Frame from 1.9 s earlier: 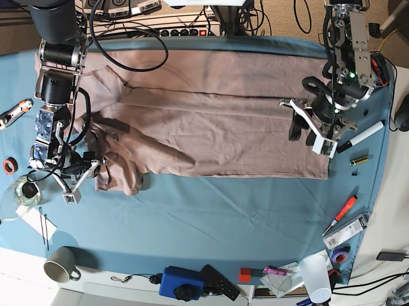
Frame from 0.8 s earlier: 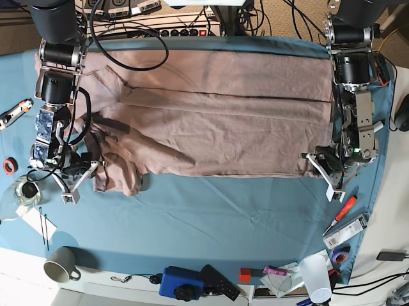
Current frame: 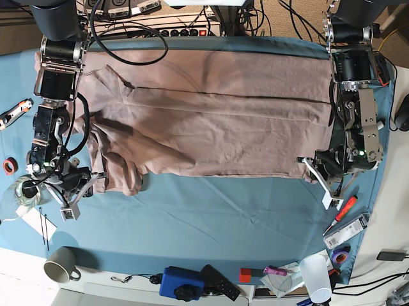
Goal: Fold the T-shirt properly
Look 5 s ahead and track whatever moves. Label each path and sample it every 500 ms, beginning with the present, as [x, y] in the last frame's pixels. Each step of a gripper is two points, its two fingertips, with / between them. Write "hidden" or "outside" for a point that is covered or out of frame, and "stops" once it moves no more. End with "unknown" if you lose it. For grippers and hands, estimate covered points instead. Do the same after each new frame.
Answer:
robot's right gripper: [93, 186]/[92, 186] [94, 178]/[84, 180] [93, 177]/[81, 179] [101, 165]/[90, 166] [93, 165]/[93, 165] [58, 156]/[58, 156] [54, 161]/[53, 161] [72, 203]/[61, 203] [68, 179]/[61, 176] [94, 169]/[88, 166] [97, 168]/[91, 165]

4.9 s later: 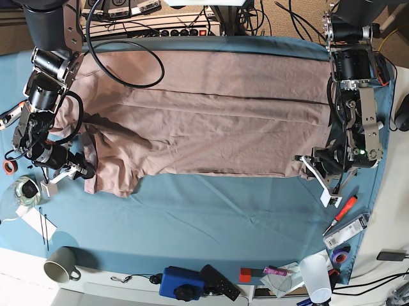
dusty pink T-shirt: [188, 115] [188, 115] [187, 117] [187, 119] [187, 118] [186, 115] [185, 108] [185, 100] [185, 92] [184, 89] [184, 88]
robot's left gripper: [308, 175]/[307, 175] [308, 175]/[307, 175] [308, 176]/[307, 176] [312, 182]/[311, 182] [315, 175]/[314, 175] [310, 163]/[309, 162] [322, 154]/[321, 154] [319, 141]/[318, 140] [319, 136]/[318, 136] [317, 121]/[316, 121] [318, 116]/[317, 115]
robot's right gripper: [97, 168]/[90, 165] [105, 169]/[103, 168] [94, 167]/[93, 167] [94, 196]/[93, 196] [99, 197]/[98, 197] [89, 169]/[89, 169] [75, 142]/[75, 142] [75, 110]/[74, 111] [76, 89]/[76, 89] [60, 90]/[59, 90] [59, 86]/[58, 86]

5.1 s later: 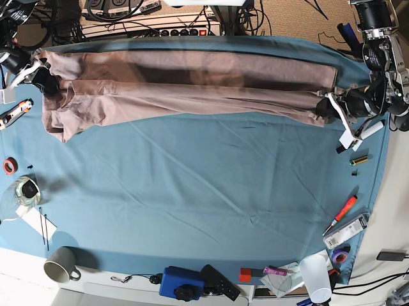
dusty pink T-shirt: [183, 88] [183, 88] [182, 88] [181, 88] [176, 89] [160, 89] [140, 89] [133, 89] stops
robot's left gripper: [319, 116]/[318, 115] [326, 116]/[312, 111] [322, 105]/[307, 103] [312, 100]/[310, 99] [300, 118]/[298, 117] [242, 100]/[240, 98] [180, 100]/[178, 97] [150, 105]/[148, 102] [149, 117]/[133, 95] [157, 99]/[155, 96] [162, 82]/[161, 82]
robot's right gripper: [59, 86]/[58, 86] [62, 85]/[55, 86] [62, 86]/[55, 86] [62, 86]/[55, 86] [62, 86]/[55, 86] [58, 105]/[51, 105] stops

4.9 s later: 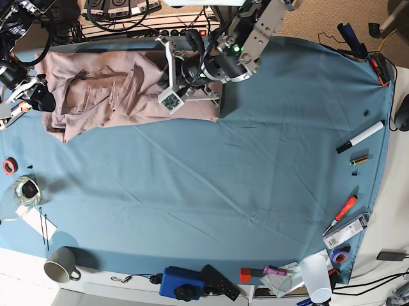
dusty pink T-shirt: [130, 89] [130, 89] [130, 89] [130, 89] [130, 89] [130, 89] [132, 89] [134, 89] [107, 102] [99, 106] [99, 109]
robot's left gripper: [156, 86]/[156, 86] [156, 66]/[156, 66] [168, 76]/[167, 76] [156, 91]/[155, 90] [160, 98]/[150, 84] [160, 98]/[150, 84] [160, 98]/[150, 85] [159, 99]/[149, 85] [163, 98]/[152, 85] [183, 105]/[171, 93] [236, 119]/[221, 111]
robot's right gripper: [57, 104]/[50, 104] [57, 104]/[50, 104] [57, 104]/[50, 104] [42, 112]/[35, 112] [39, 102]/[31, 101] [47, 100]/[44, 96] [71, 103]/[67, 100] [84, 103]/[83, 102] [55, 123]/[53, 123] [36, 129]/[35, 129] [54, 135]/[53, 135]

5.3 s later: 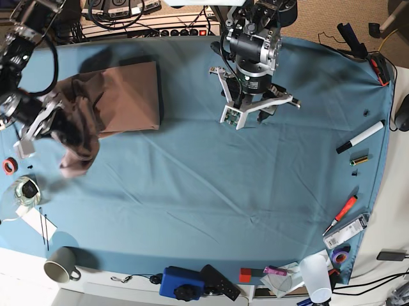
dusty pink T-shirt: [107, 110] [119, 106] [120, 105] [120, 105] [121, 105] [124, 99] [127, 97] [126, 97] stops
robot's left gripper: [256, 123]/[240, 116] [276, 125]/[259, 121] [276, 124]/[258, 121] [277, 116]/[259, 113] [269, 113]/[251, 110] [268, 114]/[250, 110] [268, 118]/[249, 114] [300, 127]/[293, 126] [331, 103]/[330, 103] [319, 61]/[318, 61] [317, 19]/[316, 19]
robot's right gripper: [79, 137]/[77, 138] [118, 117]/[116, 118] [144, 103]/[138, 107] [122, 139]/[116, 144] [98, 107]/[91, 110] [156, 78]/[151, 84] [116, 106]/[109, 110] [123, 96]/[117, 99] [108, 102]/[108, 102] [110, 52]/[109, 52] outside

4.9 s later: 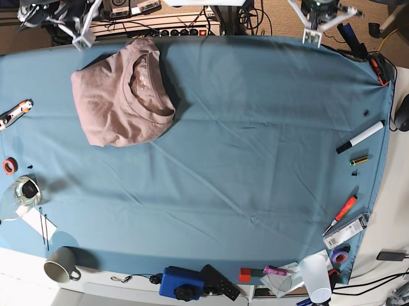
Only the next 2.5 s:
robot's left gripper: [317, 26]/[316, 26] [311, 2]/[310, 2] outside outside [286, 14]/[285, 14] [297, 19]/[297, 19]
robot's right gripper: [110, 7]/[110, 7] outside outside outside [127, 12]/[127, 12] [126, 26]/[126, 26]

